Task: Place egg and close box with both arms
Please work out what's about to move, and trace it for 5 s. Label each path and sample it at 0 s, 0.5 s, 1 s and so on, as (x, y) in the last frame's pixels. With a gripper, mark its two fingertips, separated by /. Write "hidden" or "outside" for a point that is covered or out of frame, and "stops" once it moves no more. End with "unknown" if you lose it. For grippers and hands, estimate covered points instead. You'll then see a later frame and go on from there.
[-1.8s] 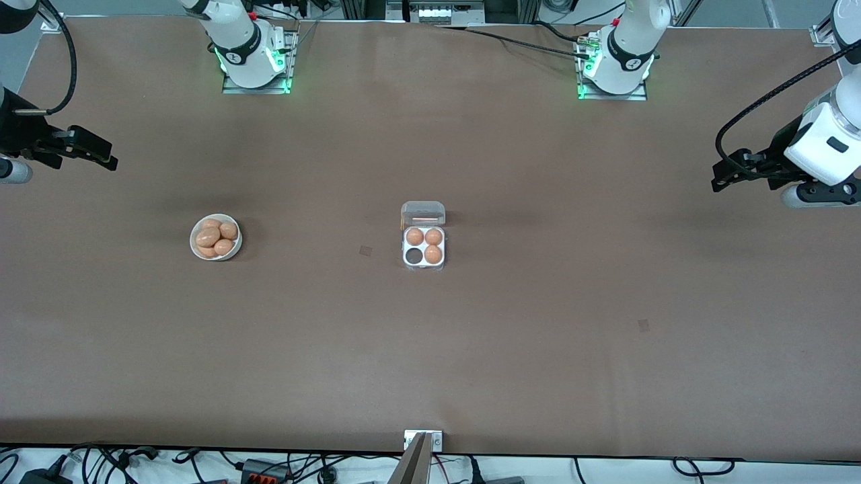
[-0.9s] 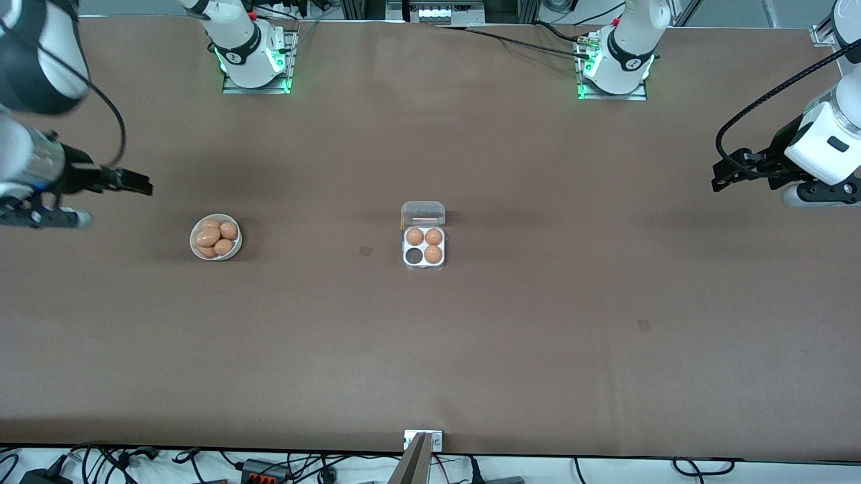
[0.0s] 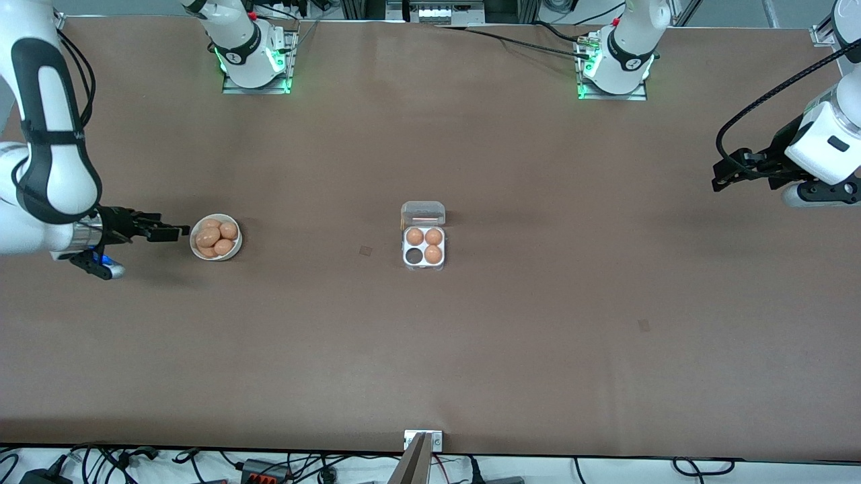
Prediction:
brown egg: (207, 237) (207, 237) (207, 237) (207, 237) (207, 237) (207, 238) (208, 242) (209, 245) (241, 252) (322, 260) (378, 254)
robot's right gripper: (161, 218)/(187, 229) (187, 222)/(207, 236) (192, 224)/(209, 240) (195, 226)/(211, 242) (199, 228)/(213, 240) (203, 232)/(211, 240) (201, 234)/(210, 242) (166, 242)/(182, 245) (232, 257)/(252, 255) (317, 261)/(337, 257) (373, 258)/(393, 257)

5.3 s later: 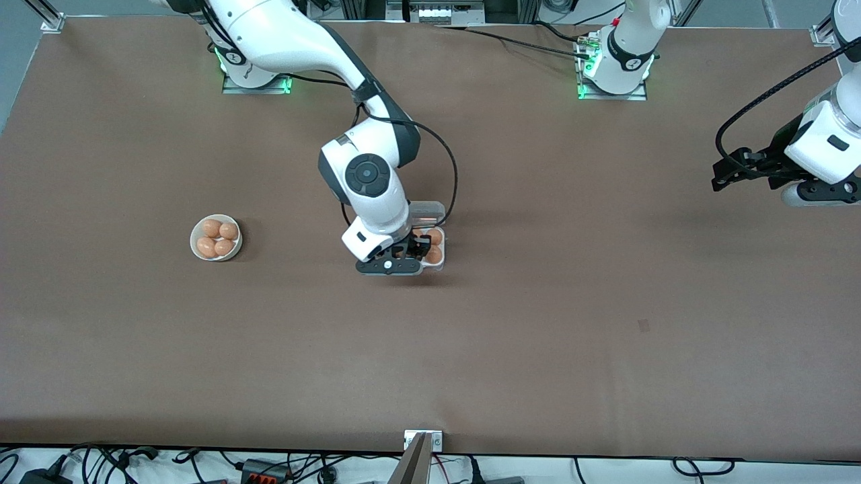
robot's left gripper: (716, 186)/(768, 185) (716, 186)/(768, 185) (716, 186)/(768, 185) (715, 186)/(768, 185) (715, 186)/(767, 184) (714, 186)/(766, 185) (713, 187)/(760, 186) (723, 187)/(744, 187) (728, 176)/(730, 176) (725, 174)/(725, 174) (693, 166)/(693, 166)
robot's right gripper: (394, 259)/(413, 259) (400, 257)/(418, 257) (404, 254)/(421, 254) (404, 251)/(422, 252) (398, 251)/(427, 251) (382, 253)/(419, 254) (270, 257)/(316, 261) (195, 260)/(242, 268) (103, 256)/(150, 267) (40, 228)/(93, 232) (38, 198)/(91, 202)

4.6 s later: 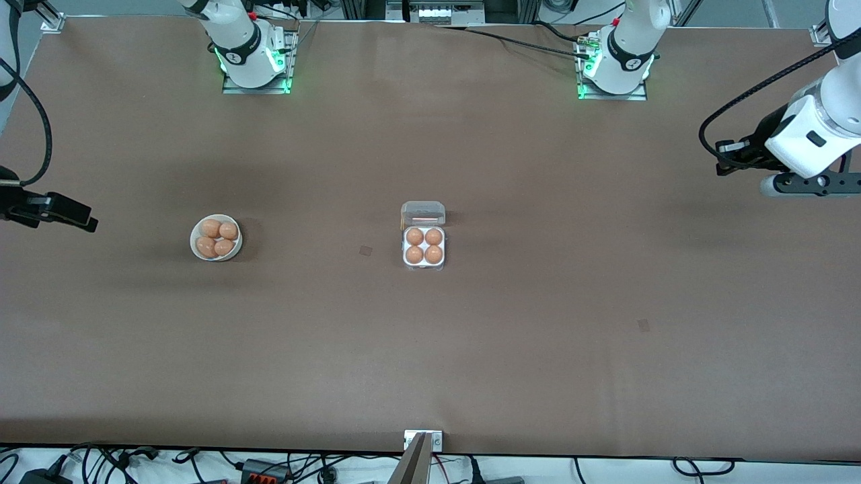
robot's left gripper: (719, 171)/(720, 171) (686, 165)/(686, 165) (643, 163)/(643, 163) (533, 167)/(533, 167) (462, 172)/(463, 172) (441, 169)/(441, 170) (428, 177)/(428, 177) (426, 186)/(426, 187) (430, 200)/(430, 200) (427, 215)/(427, 216) (433, 237)/(434, 237)
robot's right gripper: (40, 222)/(92, 226) (45, 192)/(97, 195) (56, 172)/(107, 175) stops

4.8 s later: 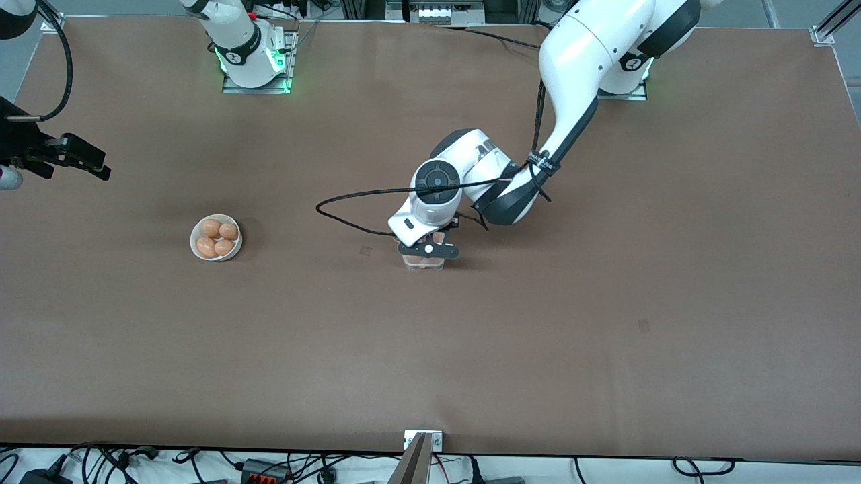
robot's left gripper: (428, 226)/(428, 226) (435, 247)/(435, 247) (457, 259)/(457, 259) (515, 263)/(515, 263) (613, 257)/(614, 257) (681, 226)/(681, 226) (699, 218)/(699, 218) (719, 193)/(720, 193) (706, 187)/(726, 188) (706, 172)/(759, 174) (706, 172)/(759, 174)

